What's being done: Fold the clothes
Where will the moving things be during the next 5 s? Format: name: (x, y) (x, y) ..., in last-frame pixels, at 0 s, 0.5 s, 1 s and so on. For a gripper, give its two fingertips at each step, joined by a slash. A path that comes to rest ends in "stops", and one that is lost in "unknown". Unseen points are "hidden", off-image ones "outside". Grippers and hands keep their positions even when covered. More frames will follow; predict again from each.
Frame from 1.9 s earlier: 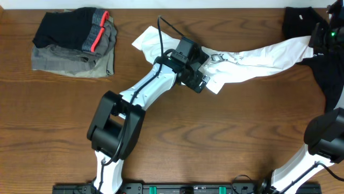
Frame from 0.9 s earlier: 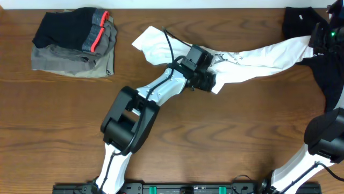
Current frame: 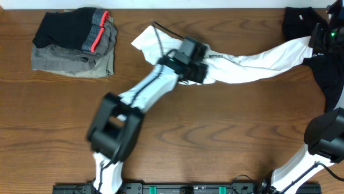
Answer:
white t-shirt: (220, 62) (215, 46) (225, 58) (219, 48) (185, 61) (193, 90) (214, 80) (218, 77) (216, 77) stops
robot's left gripper: (203, 72)/(203, 72) (149, 33)/(150, 34) (136, 29)/(137, 29) (120, 11)/(121, 11) (62, 30)/(63, 30) (57, 44)/(58, 44) (115, 23)/(116, 24) (135, 19)/(135, 19) (143, 14)/(143, 14) (131, 8)/(154, 13) (116, 25)/(144, 30)
robot's right gripper: (312, 41)/(312, 41) (310, 40)/(310, 40) (307, 39)/(307, 39) (316, 30)/(316, 30) (340, 38)/(340, 38) outside (326, 40)/(326, 40) (289, 29)/(289, 29) (275, 29)/(275, 29) (269, 24)/(285, 25) (270, 36)/(291, 40)

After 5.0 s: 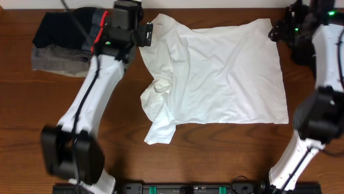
white t-shirt: (214, 77) (214, 77) (214, 77) (214, 77) (214, 77) (212, 77) (203, 76) (200, 77) (197, 77) stops
robot's left gripper: (116, 25)/(144, 30) (115, 67)/(144, 71) (133, 69)/(153, 78) (143, 77)/(157, 87) (149, 82)/(159, 89) (150, 82)/(151, 83) (121, 87)/(122, 87) (105, 96)/(127, 86) (103, 86)/(130, 82) (125, 111)/(152, 115) (134, 125)/(160, 130)
robot's right gripper: (270, 36)/(291, 40) (278, 47)/(302, 53) (272, 64)/(295, 71) (270, 66)/(292, 72) (270, 66)/(292, 72) (270, 65)/(293, 71) (270, 64)/(293, 70) (271, 64)/(292, 70) (279, 79)/(302, 87) (270, 108)/(291, 118) (259, 111)/(274, 117)

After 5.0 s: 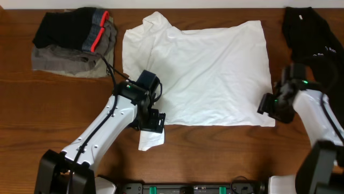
white t-shirt: (197, 77) (197, 77) (197, 77) (201, 80) (203, 81) (202, 83) (201, 86) stops
robot's left gripper: (134, 125)/(160, 130) (136, 124)/(161, 127) (137, 122)/(162, 125) (135, 126)/(160, 128) (146, 120)/(146, 120) (125, 120)/(126, 120) (108, 124)/(109, 124) (99, 114)/(117, 109) (129, 128)/(148, 127) (136, 147)/(155, 146) (148, 153)/(149, 153)
robot's right gripper: (259, 111)/(274, 117) (265, 116)/(268, 117) (266, 121)/(266, 121) (279, 125)/(279, 125) (279, 125)/(279, 125) (279, 125)/(279, 125) (281, 127)/(281, 127) (281, 118)/(293, 126) (282, 117)/(299, 128) (284, 114)/(301, 125) (285, 113)/(300, 124)

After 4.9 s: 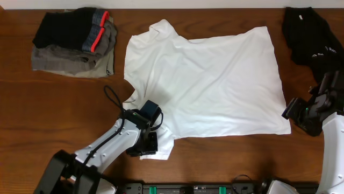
white t-shirt: (201, 87) (201, 87) (201, 86) (202, 86) (201, 86) (203, 85) (204, 83) (204, 79) (203, 76) (203, 73) (203, 72)
robot's left gripper: (144, 153)/(152, 153) (150, 146)/(150, 146) (144, 143)/(145, 143) (145, 142)/(145, 141) (140, 138)/(141, 138) (135, 119)/(136, 119) (132, 116)/(133, 116) (138, 91)/(138, 91) (142, 80)/(143, 80) (144, 78)/(145, 78) (142, 72)/(143, 72)
robot's right gripper: (284, 113)/(300, 124) (280, 120)/(294, 130) (278, 123)/(293, 133) (281, 129)/(287, 133) (285, 131)/(285, 131) (288, 131)/(288, 131) (292, 126)/(292, 126) (291, 111)/(291, 111) (292, 97)/(292, 97) (282, 85)/(282, 85) (284, 80)/(284, 80)

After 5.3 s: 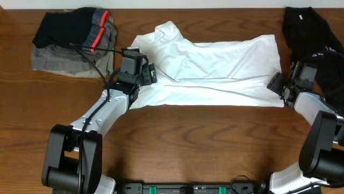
robot's left gripper: (130, 70)/(152, 68) (123, 63)/(149, 61) (129, 14)/(156, 17) (143, 20)/(165, 27) (149, 30)/(166, 36) (157, 31)/(161, 33) (153, 28)/(153, 28) (152, 19)/(152, 19) (153, 22)/(153, 23) stops
robot's right gripper: (273, 80)/(287, 88) (278, 65)/(297, 73) (267, 35)/(289, 39) (252, 40)/(272, 42) (252, 41)/(272, 42) (252, 41)/(272, 43) (253, 38)/(273, 40) (268, 27)/(287, 29) (264, 34)/(279, 36) (260, 35)/(272, 37) (263, 35)/(270, 37)

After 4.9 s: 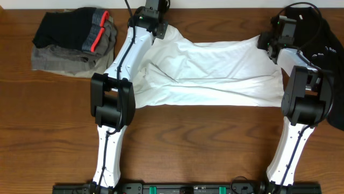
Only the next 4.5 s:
white t-shirt: (203, 72) (203, 72) (203, 72) (203, 72) (203, 72) (203, 74) (203, 79) (203, 84) stops
robot's left gripper: (153, 24)/(153, 24) (153, 24)/(153, 24) (153, 24)/(153, 24) (152, 24)/(153, 24) (151, 24)/(152, 25) (142, 33)/(143, 33) (136, 46)/(137, 46) (129, 56)/(130, 56) (129, 62)/(130, 62) (132, 73)/(133, 73)
robot's right gripper: (265, 36)/(267, 37) (265, 31)/(278, 34) (267, 34)/(273, 35) (271, 36)/(271, 36) (279, 31)/(279, 31) (280, 47)/(280, 47) (286, 57)/(286, 57) (290, 66)/(290, 66) (288, 71)/(288, 71) (279, 81)/(285, 83)

